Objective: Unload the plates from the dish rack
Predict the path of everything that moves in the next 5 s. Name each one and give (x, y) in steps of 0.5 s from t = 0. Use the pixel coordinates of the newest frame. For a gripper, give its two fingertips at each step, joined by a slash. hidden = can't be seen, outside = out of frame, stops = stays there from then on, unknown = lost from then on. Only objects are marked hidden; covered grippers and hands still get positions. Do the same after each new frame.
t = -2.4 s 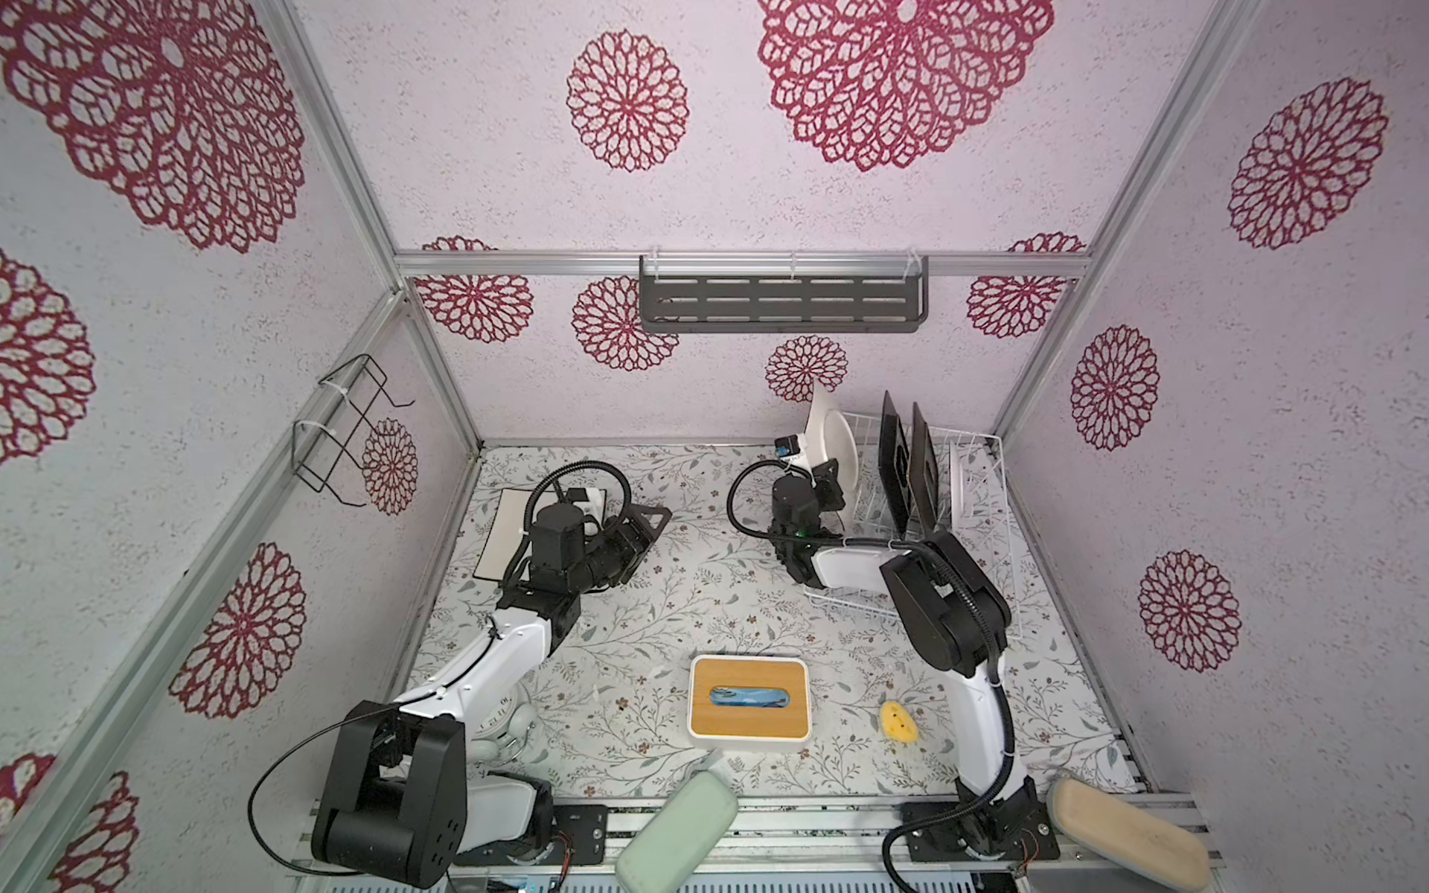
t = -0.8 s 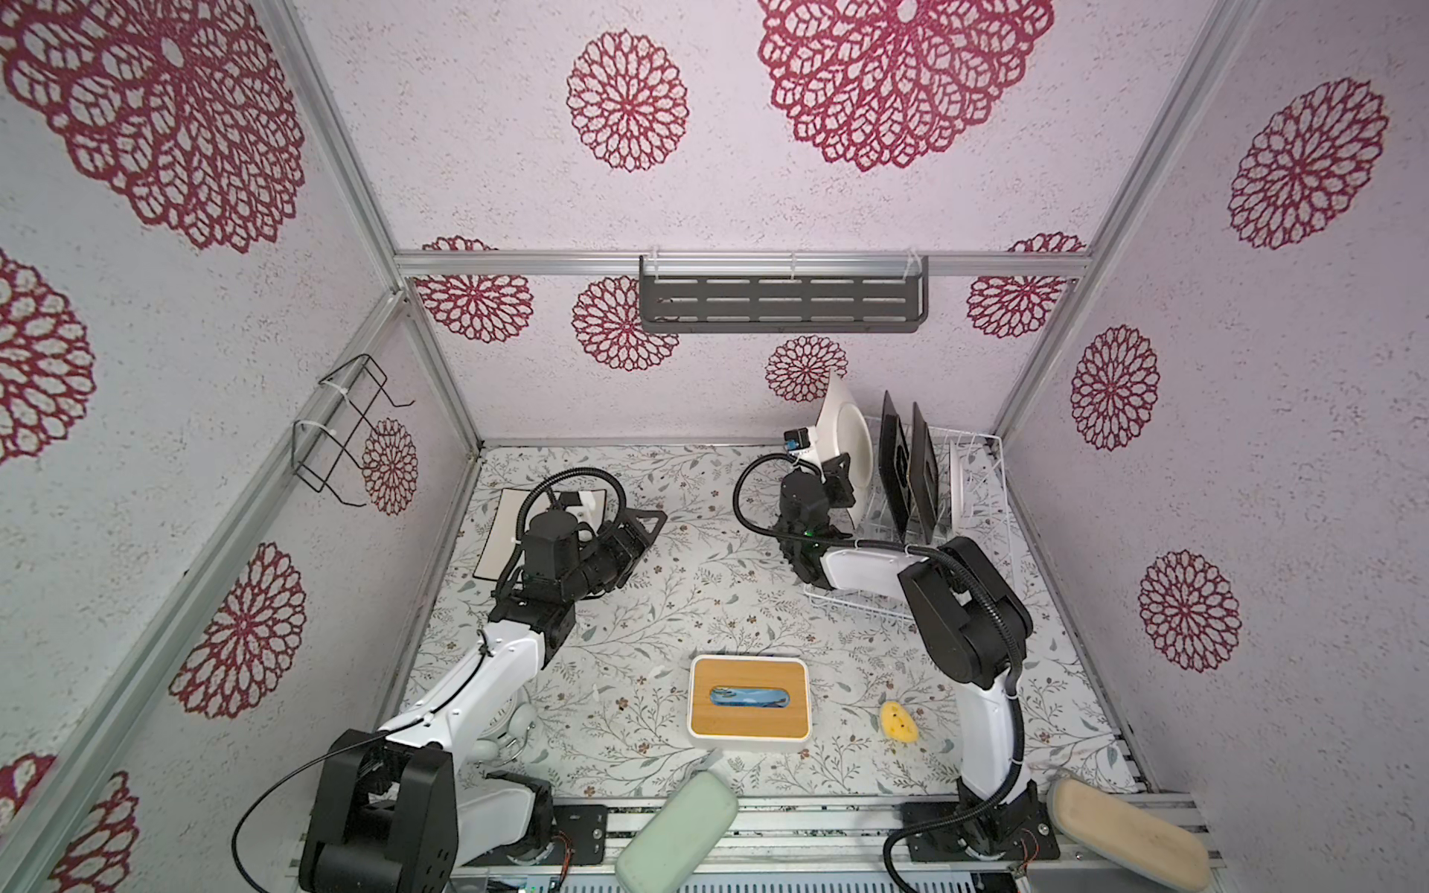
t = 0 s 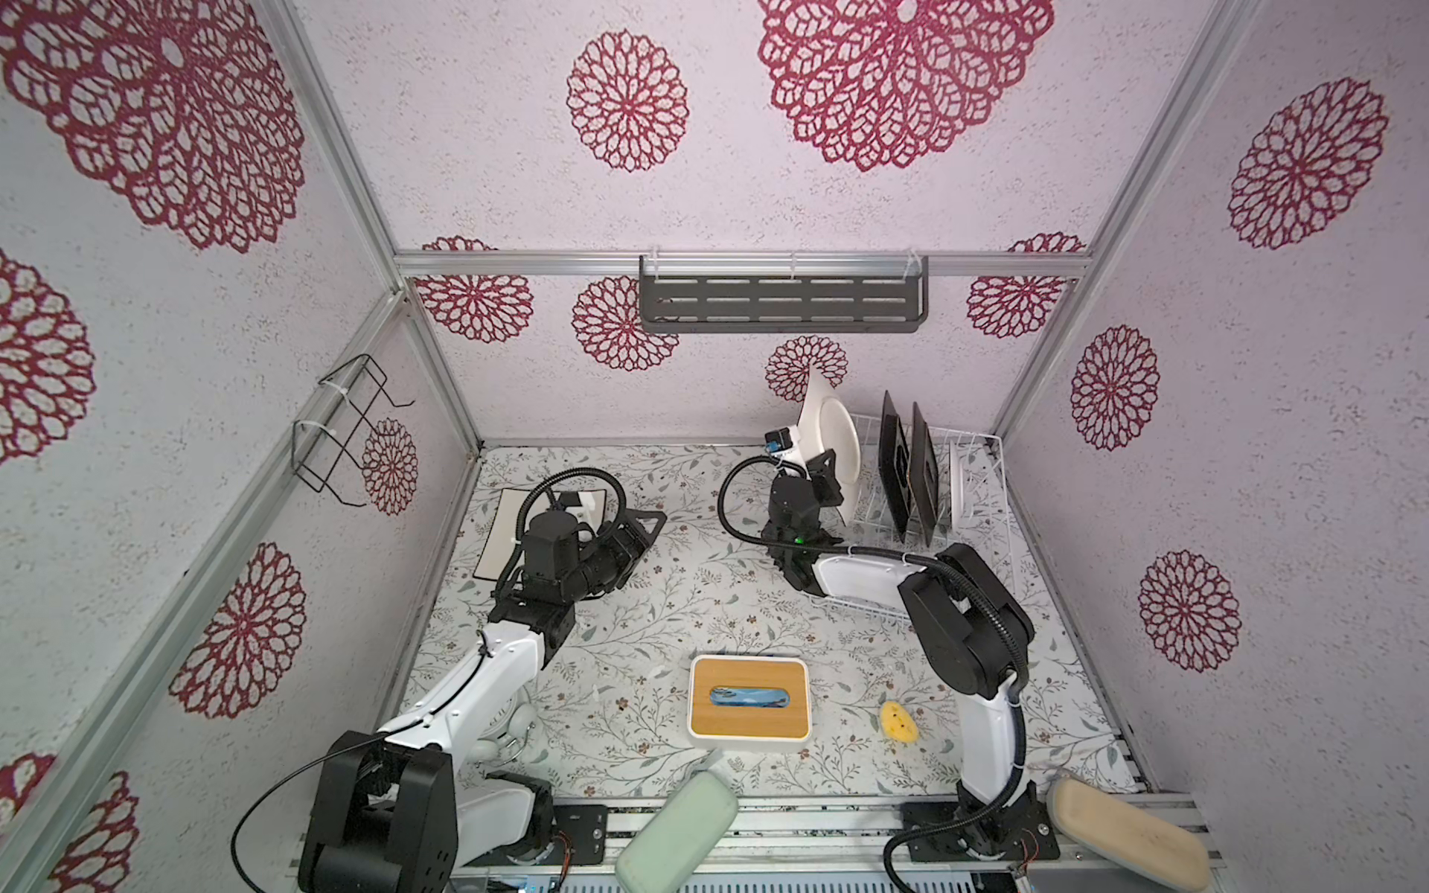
white square plate: (828, 438) (817, 432) (803, 425) (802, 407) (808, 403) (792, 439) (775, 475) (757, 492) (738, 496) (725, 498) (716, 498)
robot's left gripper: (645, 547)/(665, 517) (645, 547)/(665, 517) (645, 546)/(665, 517) (643, 545)/(663, 515) (642, 540)/(661, 511) (644, 538)/(663, 509) (649, 533)/(666, 505) (655, 535)/(671, 508) (662, 539)/(676, 514) (673, 529)/(680, 514) (673, 523)/(678, 512)
robot's right gripper: (825, 452)/(833, 450) (820, 442)/(827, 441) (798, 446)/(806, 444) (797, 432)/(806, 430) (816, 447)/(827, 447) (786, 494)/(794, 494) (796, 499)/(801, 502) (783, 510)/(787, 514) (770, 509)/(773, 513) (756, 515)/(758, 520) (747, 519)/(749, 524)

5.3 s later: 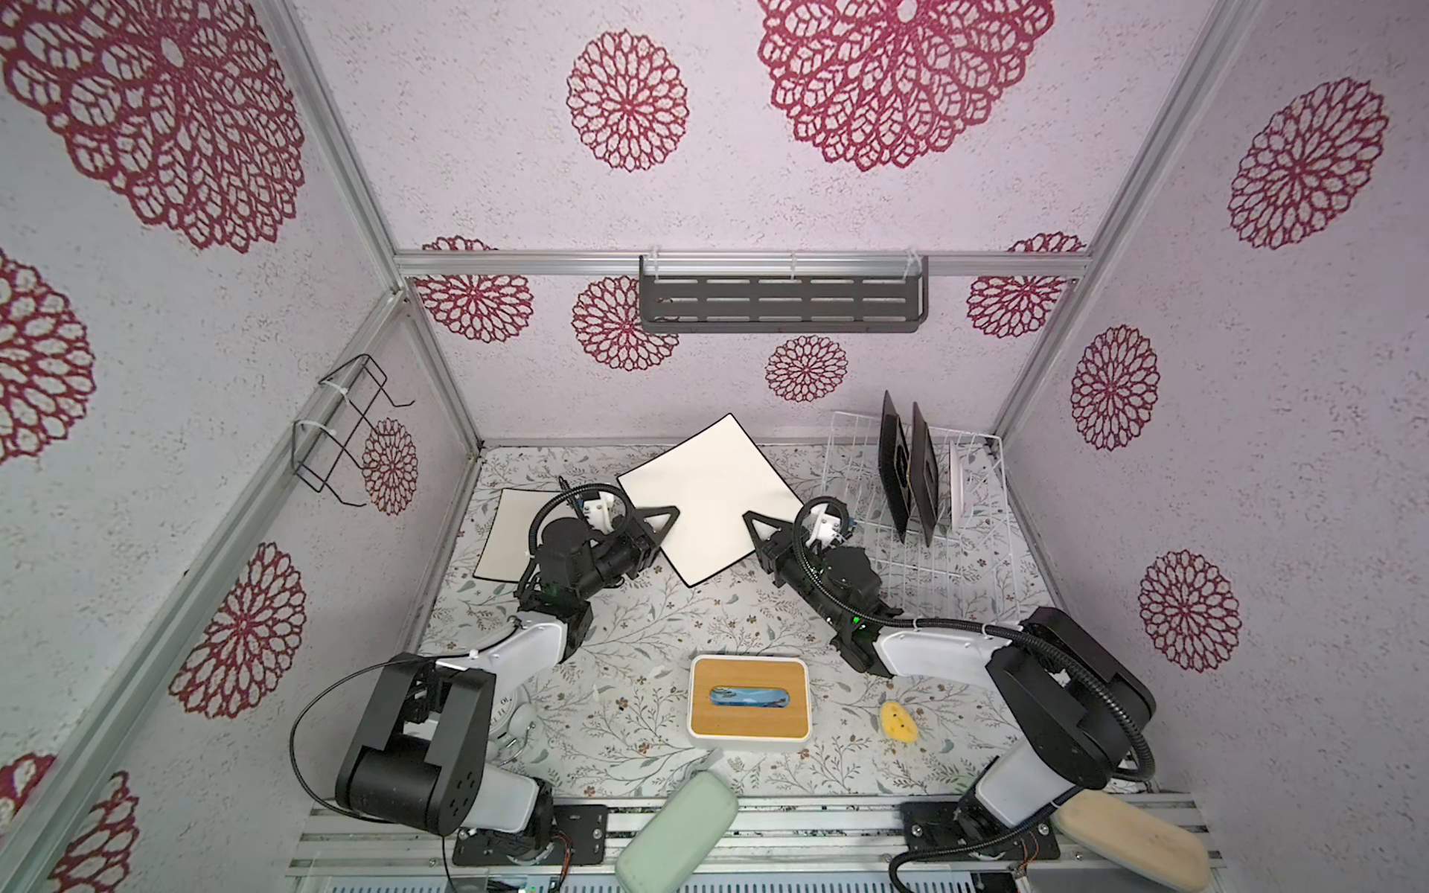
white square plate: (710, 498) (708, 498) (706, 491) (699, 493) (674, 482) (639, 473) (599, 488) (560, 513) (529, 524) (527, 533) (525, 539)
robot's left gripper: (673, 523)/(678, 511) (674, 517)/(676, 510) (671, 508)/(673, 503) (663, 509)/(664, 503) (637, 497)/(638, 491) (604, 486)/(605, 480) (576, 508)/(576, 502) (543, 537)/(542, 531) (514, 548)/(512, 541) (508, 558)/(507, 551) (507, 562)/(506, 555)
robot's right gripper: (745, 515)/(746, 520) (743, 514)/(744, 519) (739, 509)/(739, 514) (736, 494)/(735, 514) (738, 473)/(736, 507) (744, 466)/(746, 500) (744, 472)/(750, 505) (740, 477)/(748, 508) stops

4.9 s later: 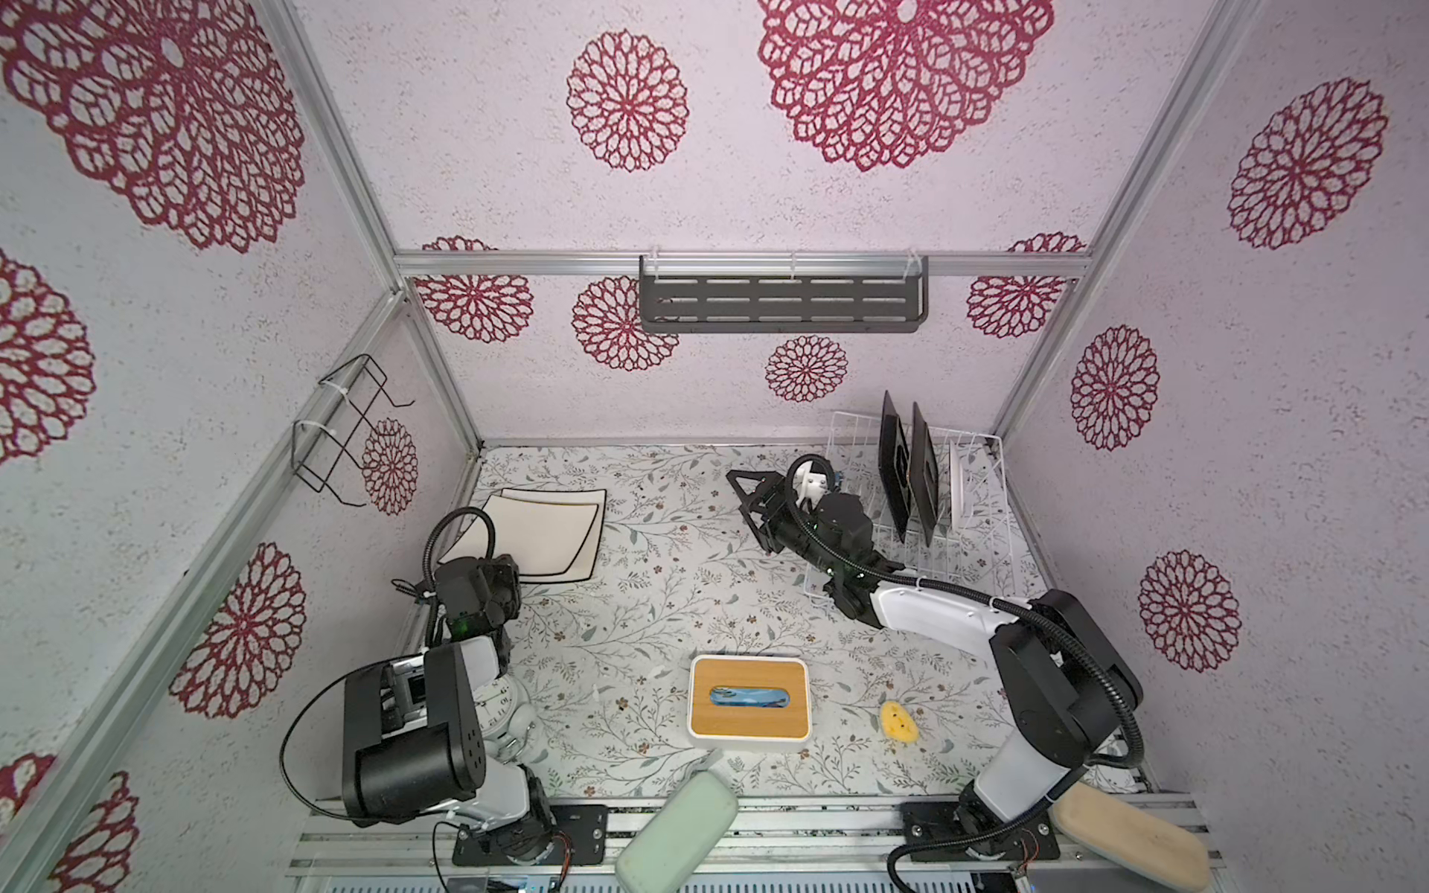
robot's left gripper: (506, 563)/(505, 556) (510, 566)/(509, 559) (512, 566)/(511, 559) (511, 560)/(511, 552) (513, 556)/(511, 542) (517, 565)/(514, 537) (521, 571)/(520, 535) (524, 574)/(523, 537) (526, 565)/(525, 526) stops

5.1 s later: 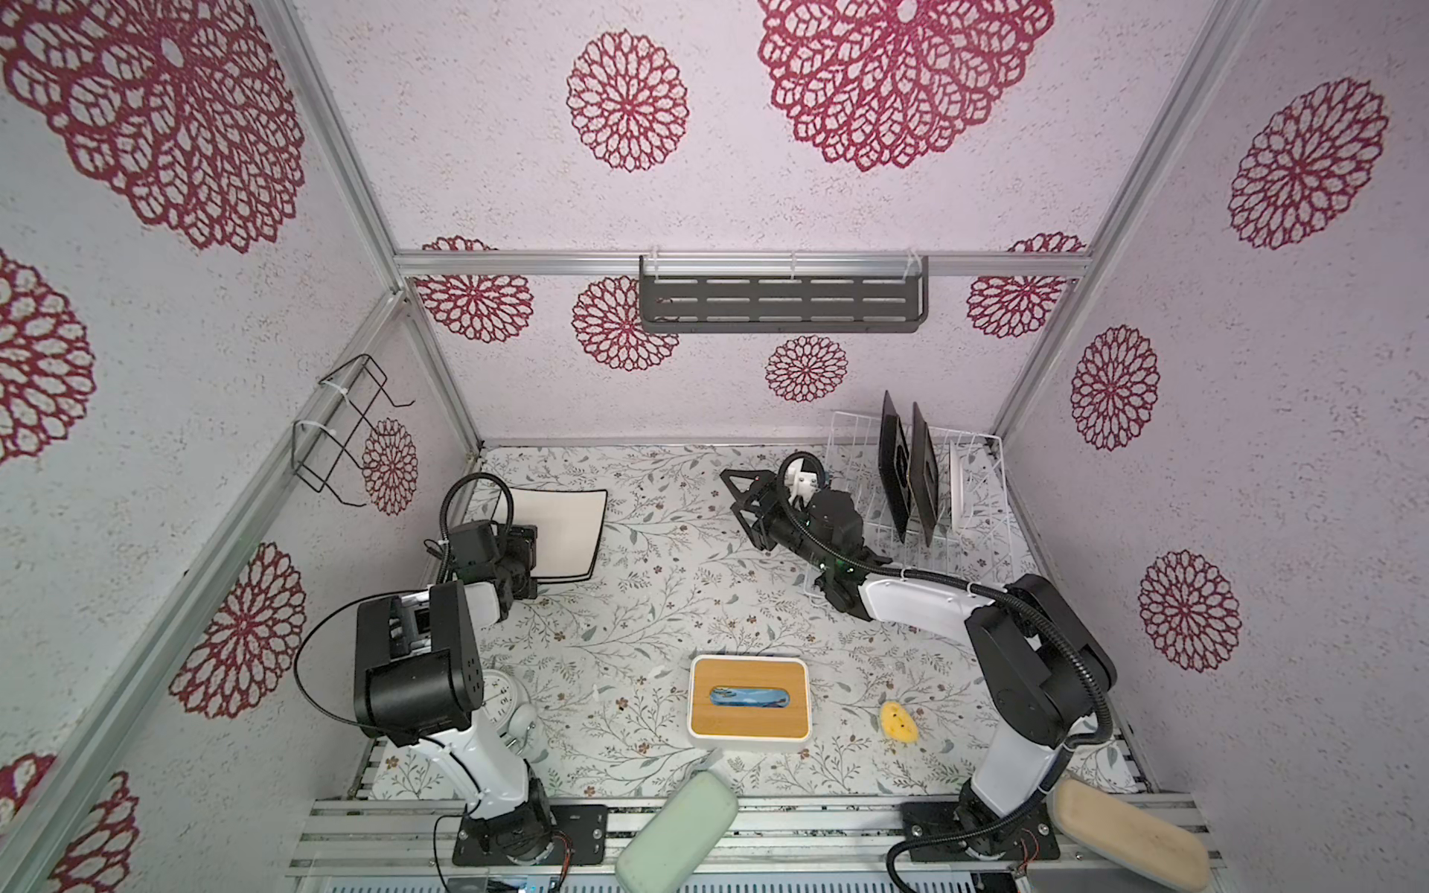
robot's left gripper: (533, 571)/(533, 527) (527, 578)/(531, 529) (528, 584)/(535, 534) (531, 584)/(538, 534) (532, 584)/(539, 535) (532, 594)/(541, 544) (526, 579)/(544, 532) (547, 581)/(578, 542) (557, 587)/(590, 551) (572, 590)/(603, 554) (577, 588)/(607, 553)
robot's right gripper: (723, 474)/(733, 505) (723, 474)/(733, 505) (725, 481)/(735, 512) (725, 479)/(734, 509) (725, 478)/(734, 509) (729, 490)/(739, 520) (736, 489)/(755, 516) (779, 475)/(824, 491) (826, 468)/(883, 478) (839, 481)/(889, 480) (860, 468)/(895, 466)

